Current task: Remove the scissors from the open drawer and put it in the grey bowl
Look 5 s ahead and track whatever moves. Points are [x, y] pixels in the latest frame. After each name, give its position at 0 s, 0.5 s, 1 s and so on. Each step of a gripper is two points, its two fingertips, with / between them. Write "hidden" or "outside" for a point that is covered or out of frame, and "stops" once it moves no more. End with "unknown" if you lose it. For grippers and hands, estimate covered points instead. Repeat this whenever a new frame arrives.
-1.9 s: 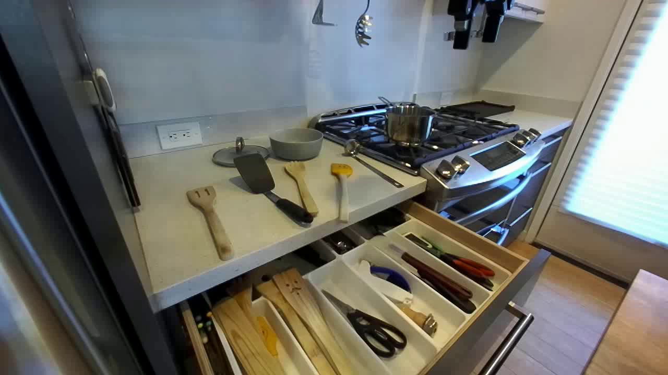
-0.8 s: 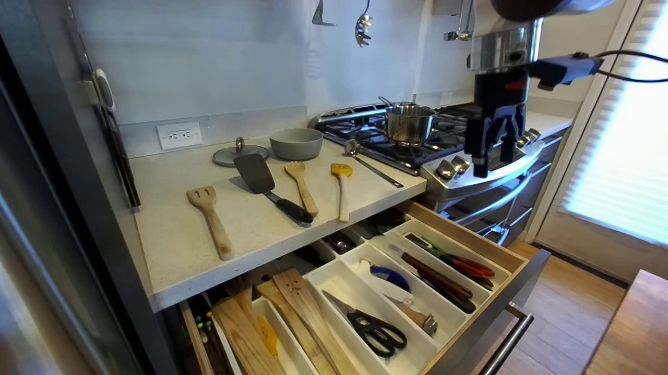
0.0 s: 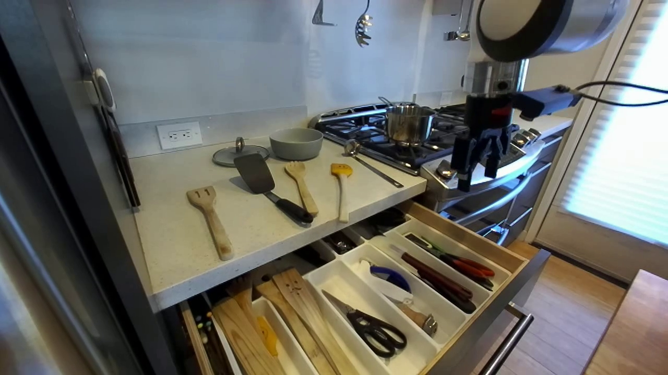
red-handled scissors: [462, 265] [462, 265] [462, 265] [462, 265] [461, 262] [451, 248] [444, 241] [439, 237] [435, 225] [443, 160] [431, 131]
gripper: [488, 179]/[464, 191] [483, 240]/[464, 252] [476, 262]/[459, 275] [466, 271]/[458, 278] [462, 274]/[460, 277] [455, 262]/[453, 263] [457, 259]/[455, 261] [449, 262]/[447, 265] [460, 239]/[461, 241] [456, 162]/[456, 163] [431, 129]/[429, 129]

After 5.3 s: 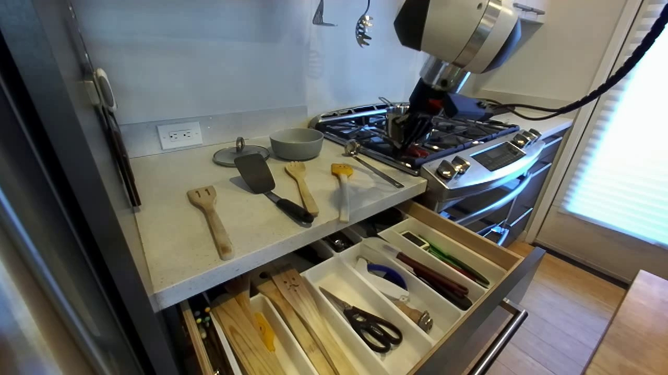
red-handled scissors: [402, 149] [393, 153] [384, 119] [377, 107] [354, 108] [327, 113] [300, 117] [296, 127] [293, 133] stops
gripper: [398, 155]/[395, 155] [392, 166]/[389, 166] [388, 133]/[386, 135] [381, 118]/[379, 120] [357, 116]/[355, 118] [325, 117]/[324, 120] [309, 128]/[308, 130] [307, 133]/[305, 138] [306, 114]/[297, 129] [301, 100]/[286, 112] [297, 95]/[280, 103]

